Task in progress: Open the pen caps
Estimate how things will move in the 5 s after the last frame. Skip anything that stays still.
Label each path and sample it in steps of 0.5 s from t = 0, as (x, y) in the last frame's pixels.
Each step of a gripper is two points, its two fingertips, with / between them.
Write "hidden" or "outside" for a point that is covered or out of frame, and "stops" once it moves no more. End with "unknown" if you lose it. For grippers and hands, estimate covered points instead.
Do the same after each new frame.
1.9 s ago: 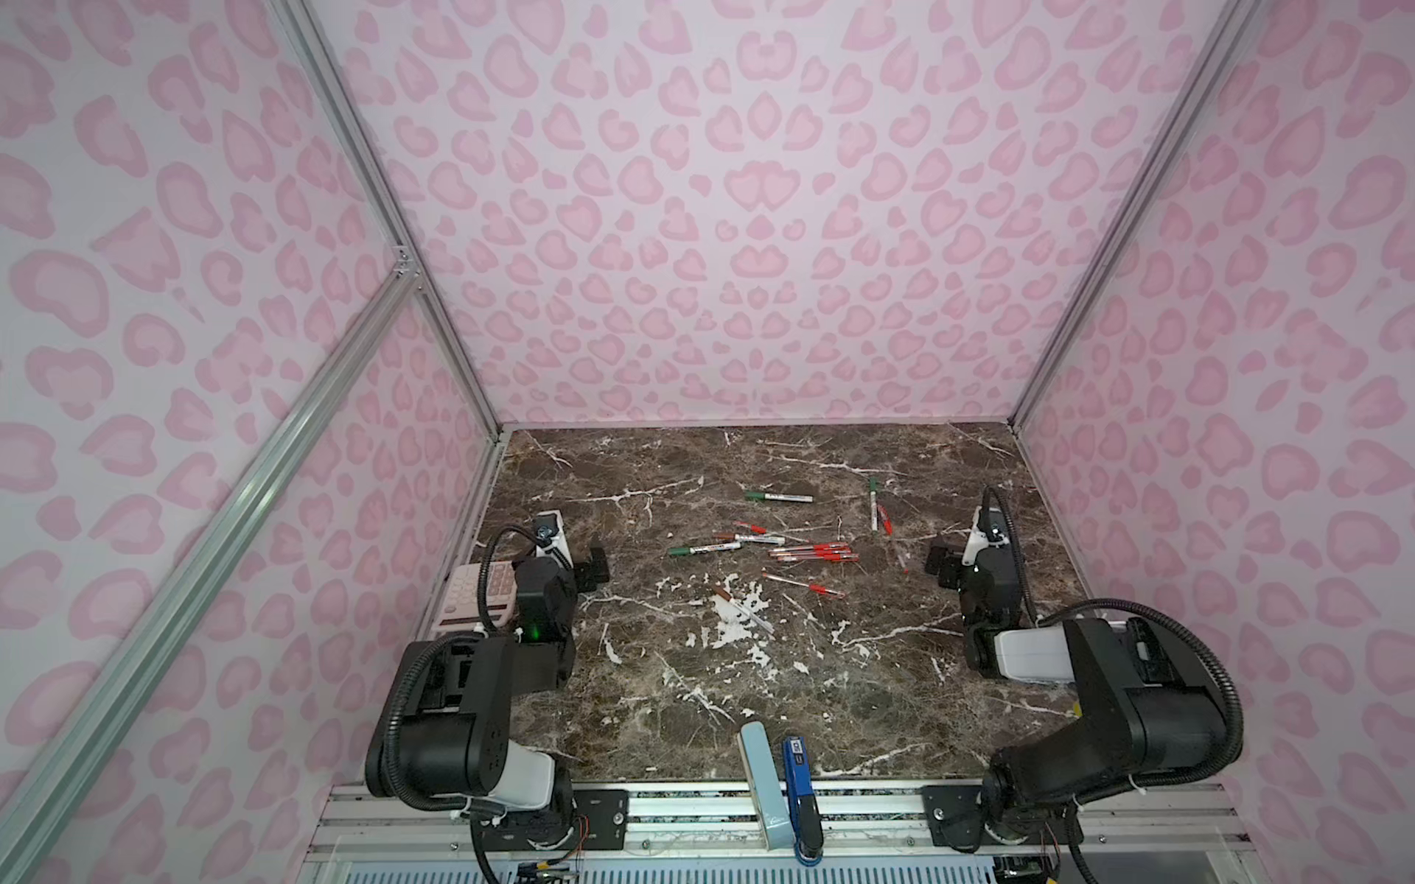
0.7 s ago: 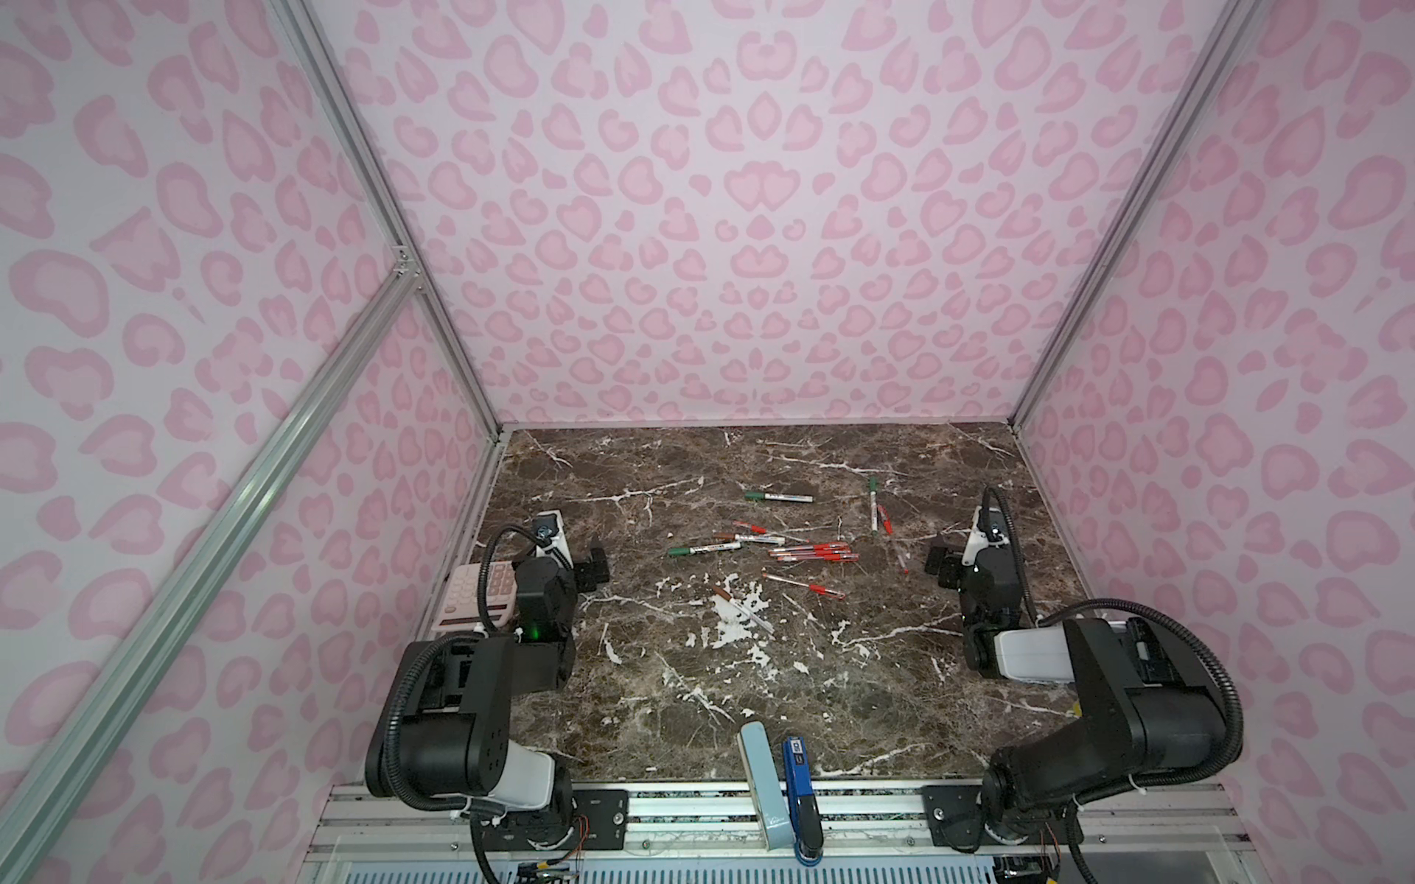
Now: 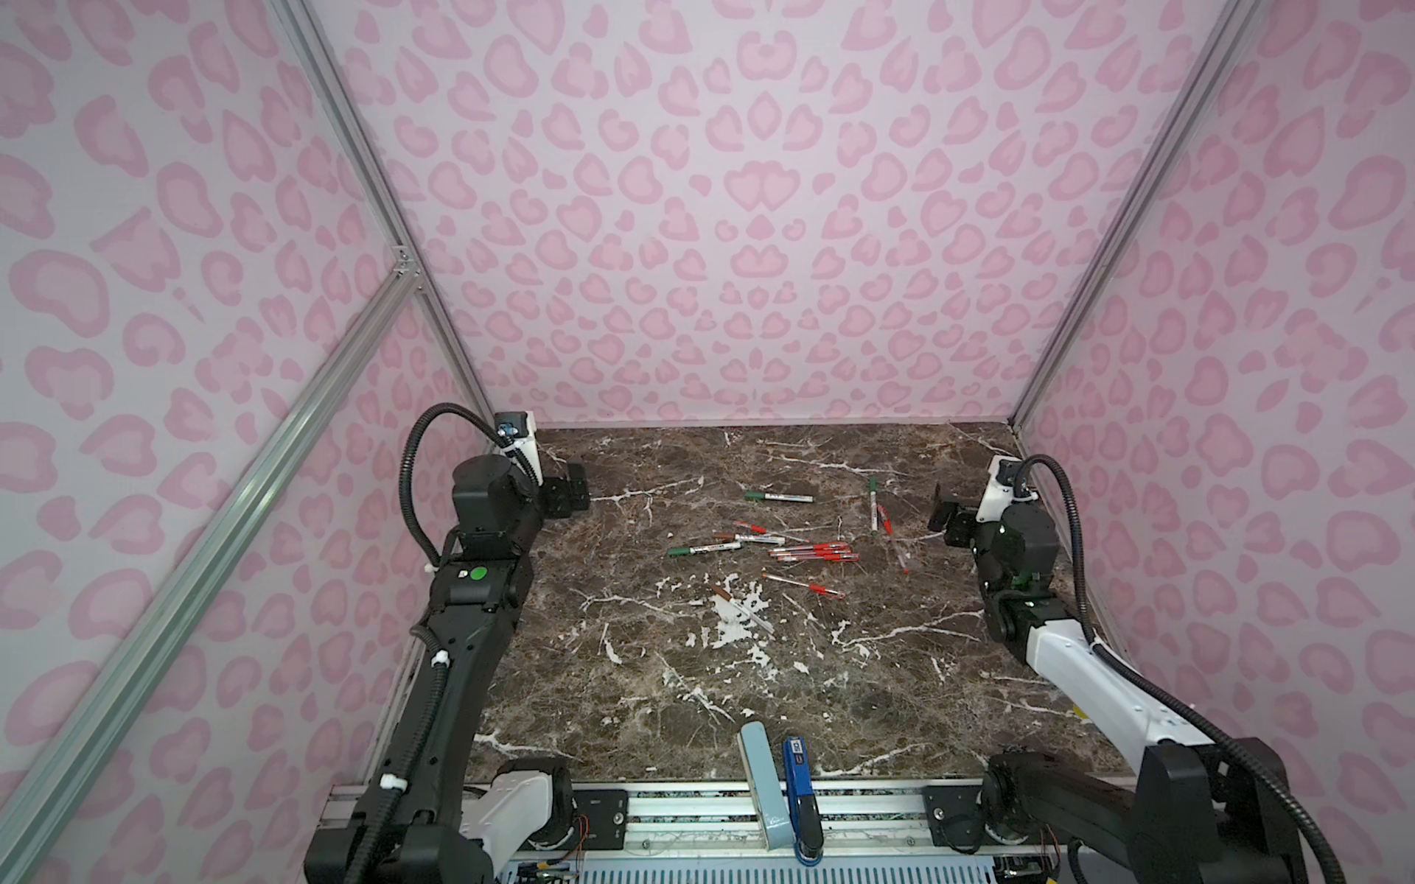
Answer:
red pen with clear barrel: (893, 539) (893, 539) (893, 539) (896, 542) (902, 547) (845, 559) (743, 567) (703, 586) (698, 583) (694, 582) (688, 588)
red pen cap: (882, 515) (882, 515) hidden hidden hidden (833, 527) (727, 534) (685, 550) (681, 548) stops
left gripper: (575, 464)/(584, 488) (601, 544)/(599, 572) (607, 540)/(603, 568) (608, 535)/(606, 563) (617, 531)/(612, 559) (655, 538)/(647, 554) (688, 533)/(681, 544) (692, 533)/(685, 541) (687, 535)/(683, 544) (681, 537)/(678, 546) (675, 540)/(672, 549)
right gripper: (937, 486)/(931, 517) (893, 491)/(889, 517) (885, 520)/(895, 539) (888, 535)/(898, 544) (897, 540)/(904, 549) (841, 557)/(845, 567) (740, 573)/(745, 582) (699, 581)/(705, 590) (692, 579)/(698, 588) (685, 580)/(692, 588) (679, 587)/(686, 596)

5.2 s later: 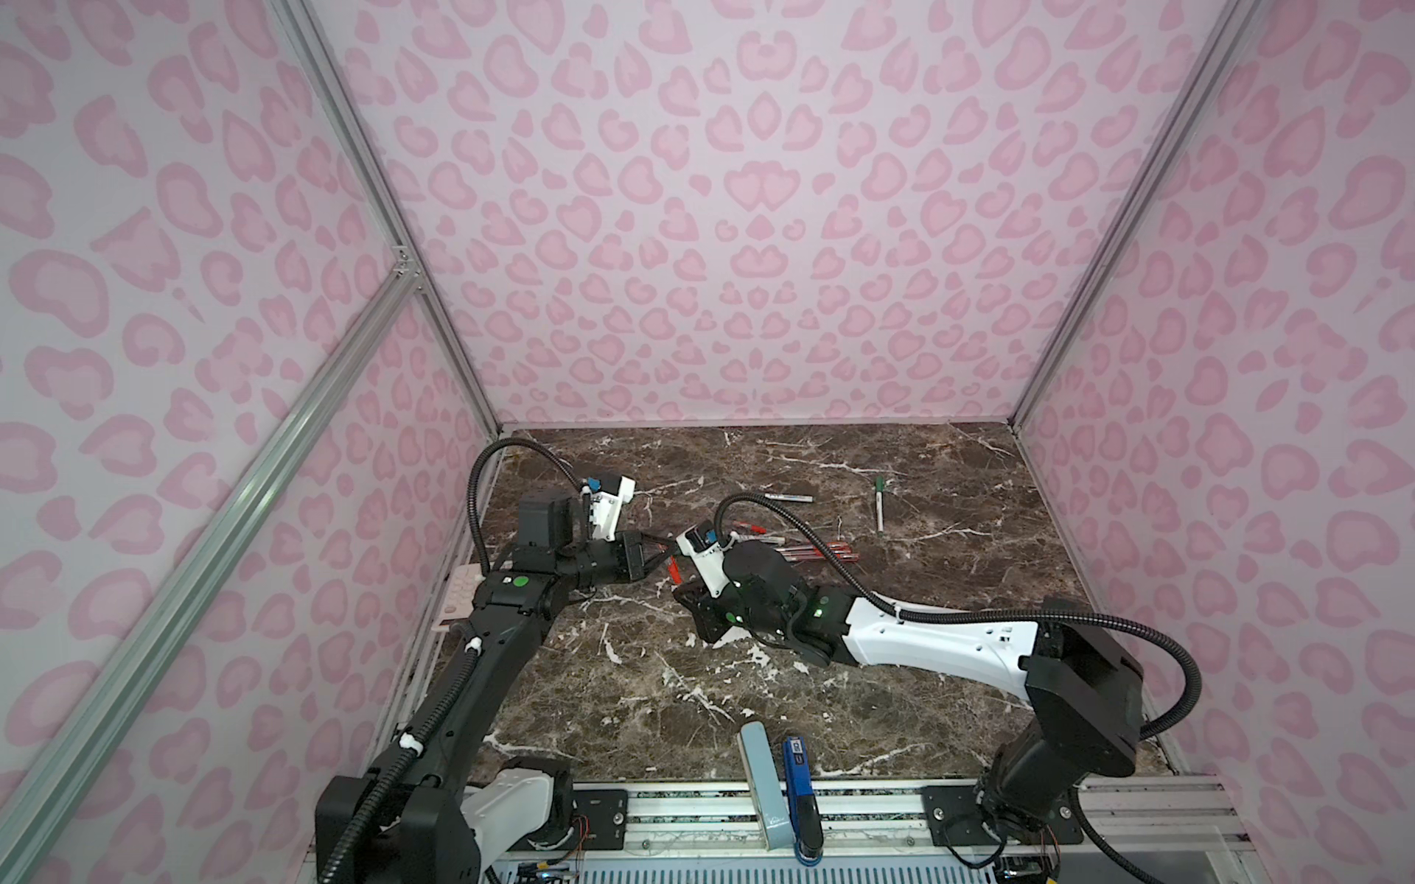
red pen with clear barrel: (685, 590) (730, 619) (805, 603) (832, 607) (855, 611) (869, 597) (895, 563) (937, 544) (955, 554) stops
red pen cap: (668, 552) (626, 491) hidden hidden hidden hidden hidden hidden (579, 541) stops
left gripper: (672, 541)/(670, 550) (637, 484)/(632, 493) (599, 495)/(599, 513) (595, 510)/(592, 526) (593, 523)/(585, 538) (601, 518)/(593, 536) (618, 517)/(614, 541) (626, 544)/(619, 568) (625, 538)/(618, 564) stops
right gripper: (677, 590)/(683, 599) (725, 621)/(730, 630) (800, 599)/(805, 610) (827, 605)/(832, 615) (850, 611)/(855, 620) (863, 595)/(867, 605) (890, 555)/(895, 566) (929, 528)/(938, 538) (947, 538)/(957, 546) stops

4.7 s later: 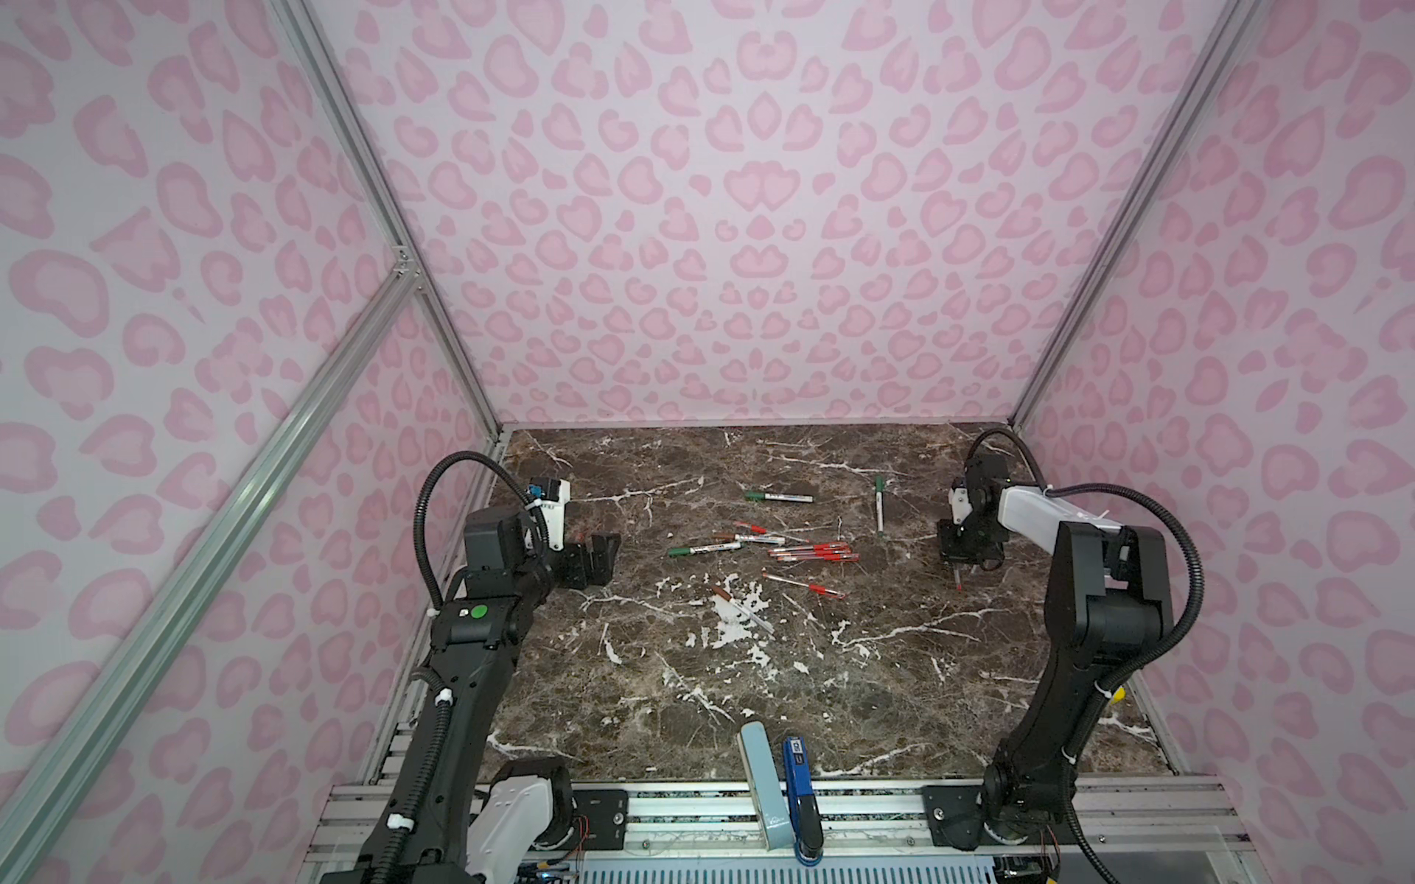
white marker: (880, 508) (880, 508) (880, 508) (880, 508) (880, 508) (880, 521) (824, 554) (752, 575) (701, 583) (683, 590) (681, 592)
green marker cap: (878, 486) (878, 486) (878, 486) hidden hidden (878, 495) (817, 522) (742, 537) (689, 544) (674, 550) (670, 555)
left gripper: (619, 535)/(615, 561) (619, 533)/(615, 559) (619, 533)/(615, 559) (621, 533)/(615, 559) (621, 535)/(617, 559) (625, 537)/(619, 561) (645, 537)/(637, 555) (675, 541)/(667, 552) (691, 542)/(684, 551) (688, 544)/(681, 552) (679, 546)/(674, 555)
right gripper: (944, 550)/(960, 557) (946, 536)/(962, 549) (909, 498)/(918, 517) (878, 491)/(891, 505) (873, 503)/(885, 508) (875, 514)/(882, 523) (820, 549)/(825, 558) (748, 573)/(752, 582) (696, 581)/(701, 590) (677, 588)/(683, 597) (670, 586)/(679, 597)

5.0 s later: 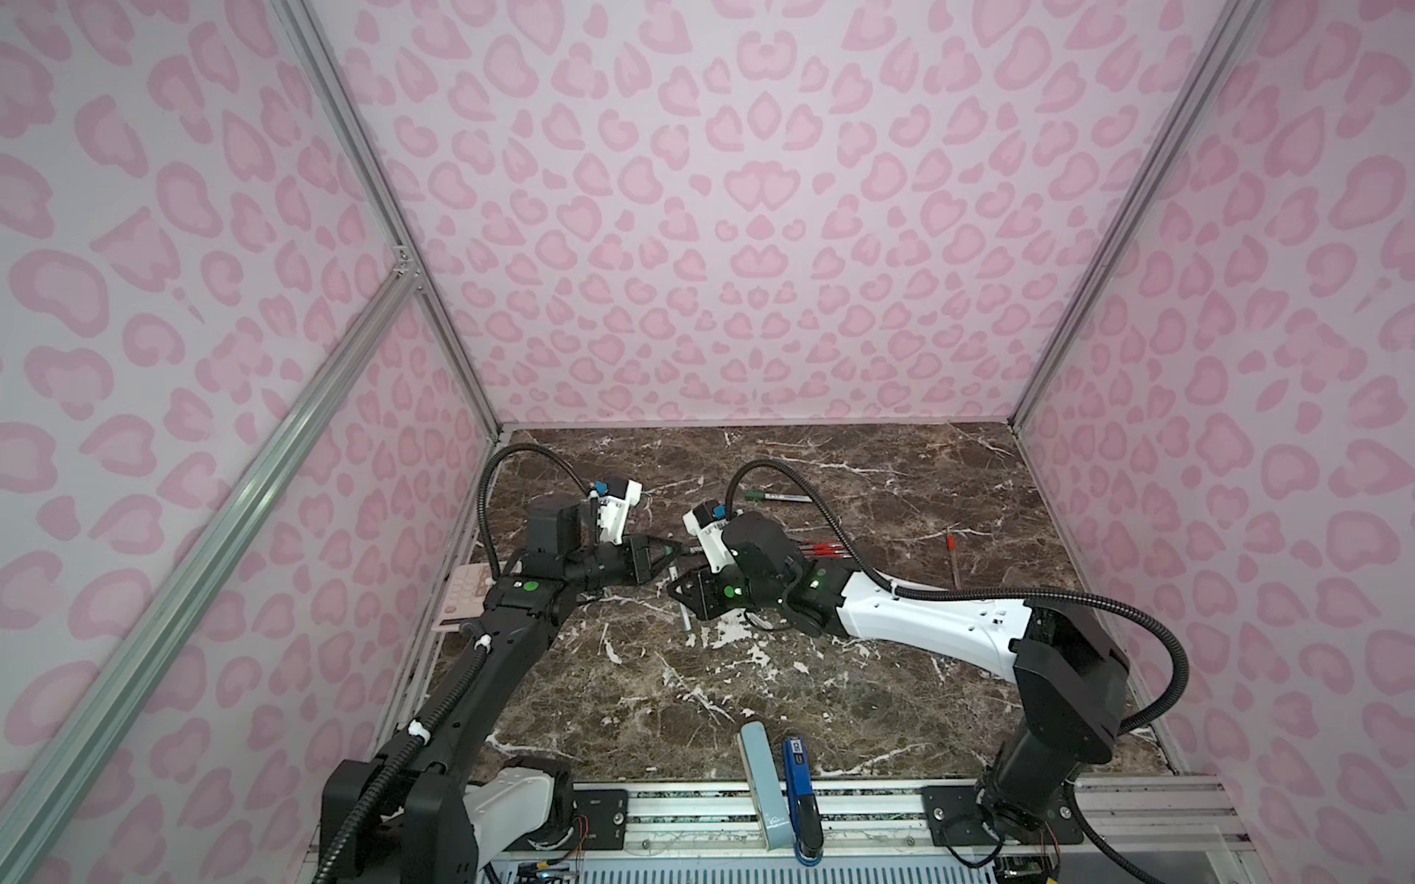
white marker: (681, 592) (688, 612) (694, 632) (747, 597) (807, 601) (836, 603) (843, 601) (862, 589) (884, 574) (899, 560) (888, 556)
green marker cap: (670, 555) (663, 543) (657, 530) hidden hidden (612, 546) (612, 548) hidden hidden hidden hidden
left gripper: (679, 546)/(674, 555) (670, 534)/(666, 543) (661, 522)/(657, 530) (630, 511)/(628, 526) (623, 511)/(619, 528) (621, 528)/(612, 541) (623, 528)/(612, 541) (626, 534)/(617, 550) (630, 542)/(622, 560) stops
right gripper: (670, 586)/(679, 597) (678, 608)/(685, 618) (685, 630)/(692, 639) (738, 597)/(745, 606) (798, 597)/(805, 606) (827, 599)/(834, 608) (834, 597)/(841, 606) (854, 582)/(861, 591) (877, 563)/(885, 572) (892, 547)/(902, 556) (881, 544)/(892, 552)

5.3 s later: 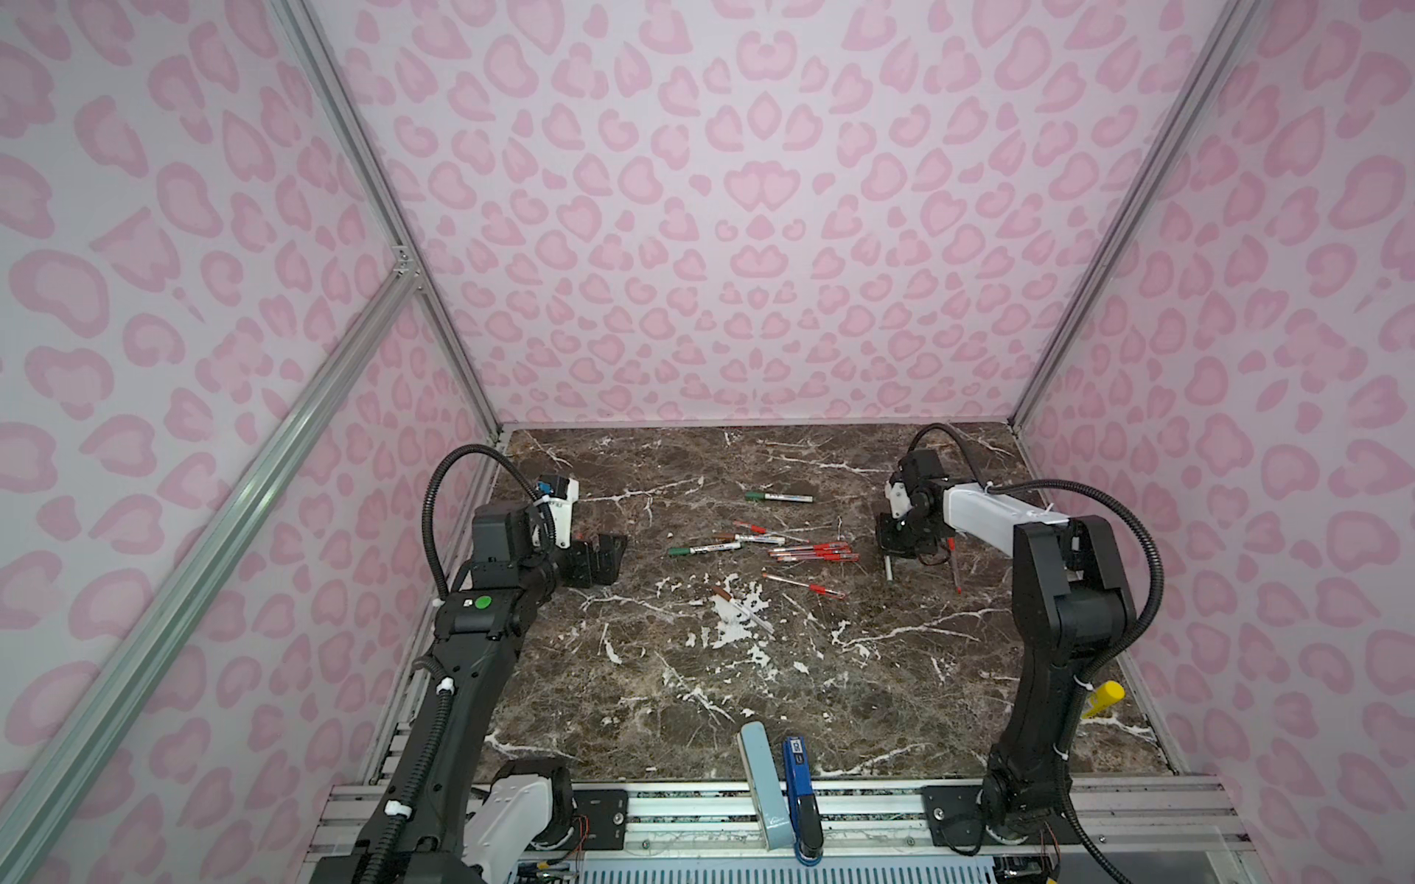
green marker cap: (679, 552) (679, 552) (679, 552) (679, 552) (679, 552) (679, 552) (679, 553) (680, 557) (681, 559) (695, 541) (716, 511)
right gripper: (880, 544)/(891, 550) (879, 537)/(893, 547) (882, 524)/(893, 539) (802, 555)/(815, 574) (747, 560)/(763, 580) (713, 546)/(730, 564) (682, 534)/(699, 549) (691, 549)/(705, 561) (700, 560)/(709, 568) (710, 547)/(721, 556) (727, 530)/(735, 540)

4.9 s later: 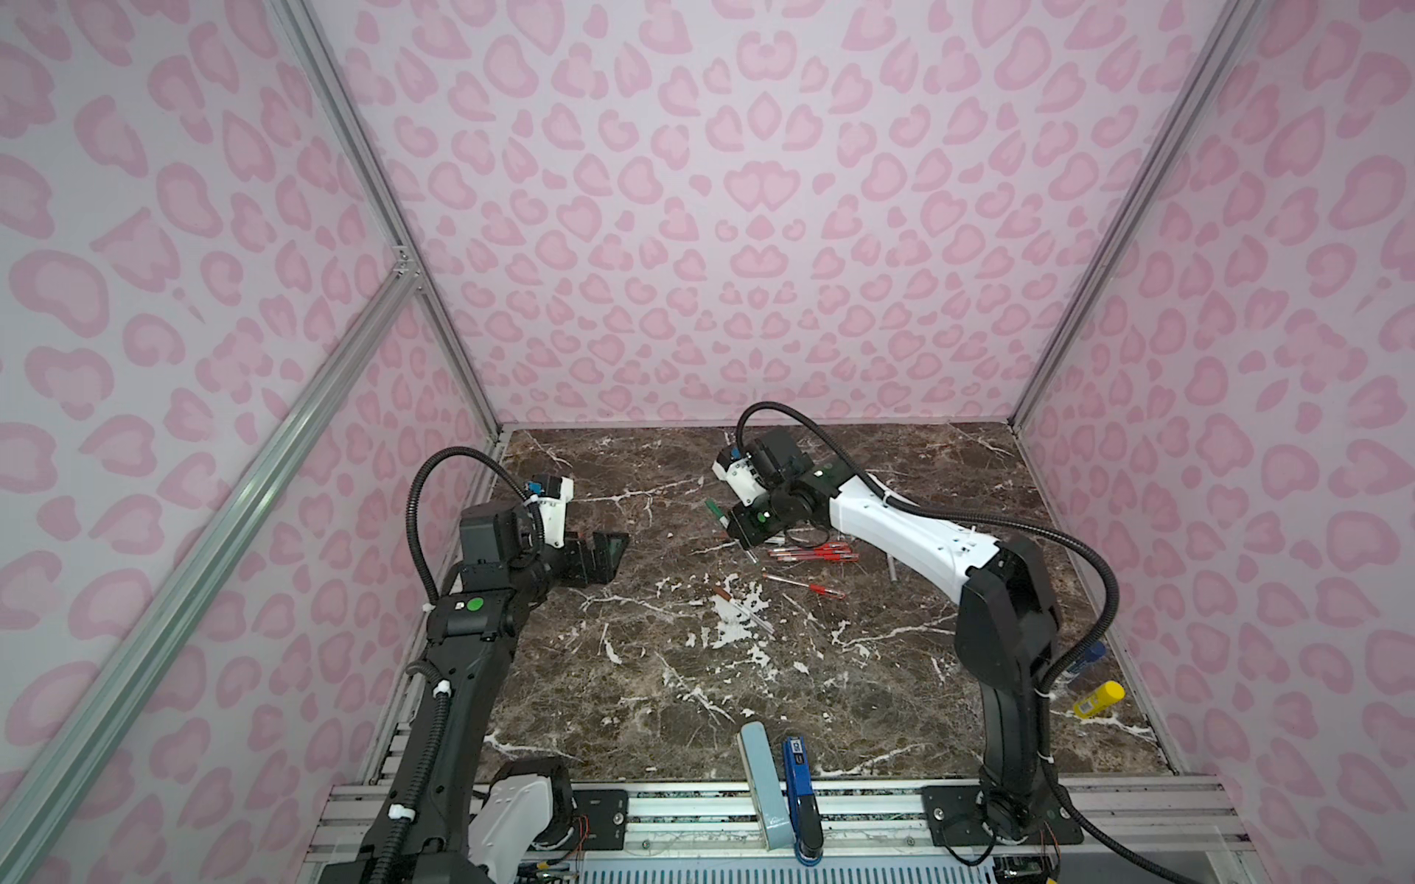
white marker: (736, 535) (719, 557) (696, 581) (684, 581) (681, 587) (693, 613) (741, 616) (810, 614) (846, 612) (860, 609) (866, 607)
green marker cap: (716, 511) (706, 523) (685, 544) (676, 544) (673, 547) (663, 532) (654, 508) hidden hidden (632, 544) (632, 545)
left gripper: (628, 535)/(619, 559) (662, 535)/(655, 549) (692, 535)/(685, 546) (687, 533)/(680, 544) (682, 536)/(677, 545) (669, 519)/(664, 530) (655, 503)/(651, 515) (644, 514)/(639, 530) stops
right gripper: (730, 526)/(738, 537) (712, 548)/(718, 557) (688, 572)/(694, 581) (677, 576)/(683, 585) (669, 579)/(677, 589) (680, 607)/(689, 617) (727, 610)/(737, 621) (799, 606)/(808, 617) (835, 605)/(844, 616) (848, 603)/(857, 614) (854, 601)/(863, 612)

